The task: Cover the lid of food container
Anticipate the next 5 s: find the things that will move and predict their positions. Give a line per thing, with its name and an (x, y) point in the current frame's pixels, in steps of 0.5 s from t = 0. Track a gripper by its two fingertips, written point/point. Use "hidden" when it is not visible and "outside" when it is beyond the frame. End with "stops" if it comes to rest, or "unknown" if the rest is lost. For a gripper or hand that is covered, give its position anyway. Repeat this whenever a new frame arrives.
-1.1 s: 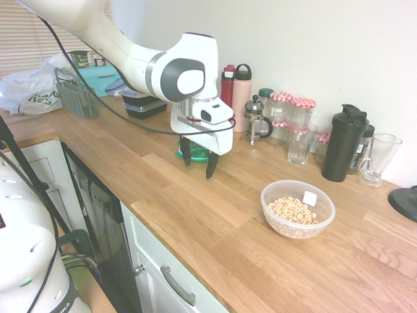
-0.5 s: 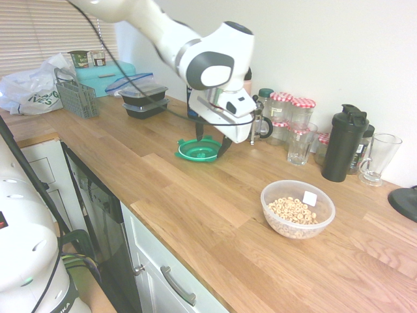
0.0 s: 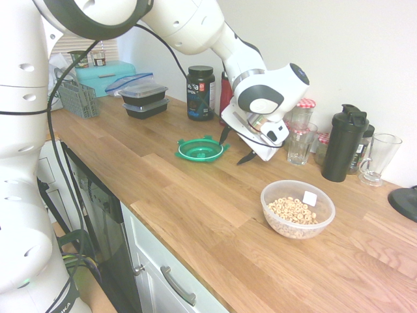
green plastic lid: (201, 149) (201, 149) (201, 149) (197, 148) (193, 147) (192, 137) (201, 120) (226, 111) (271, 117) (312, 148) (337, 174)
gripper: (237, 160)/(220, 143) (230, 163)/(215, 145) (215, 163)/(202, 143) (211, 160)/(199, 142) (209, 158)/(200, 144) (204, 151)/(202, 149) (212, 106)/(212, 105) (241, 102)/(241, 102) (278, 94)/(278, 94) (333, 112)/(333, 112) (337, 141)/(337, 141)

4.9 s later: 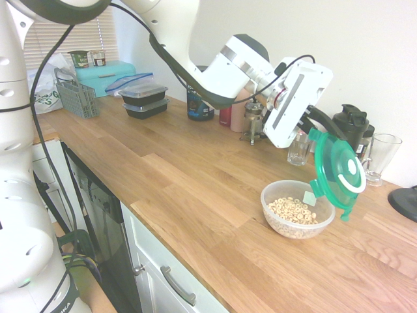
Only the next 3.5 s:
green plastic lid: (337, 172) (334, 185) (322, 190) (319, 188) (313, 185) (297, 188) (274, 190) (272, 196)
clear plastic bowl of cereal: (298, 209) (297, 209) (294, 208) (293, 207) (291, 207) (282, 205) (271, 203) (271, 203)
gripper: (337, 137)/(337, 137) (335, 152)/(335, 152) (322, 156)/(322, 156) (318, 156)/(318, 156) (312, 152)/(312, 152) (292, 156)/(292, 156) (255, 158)/(248, 163) (237, 148)/(219, 152)

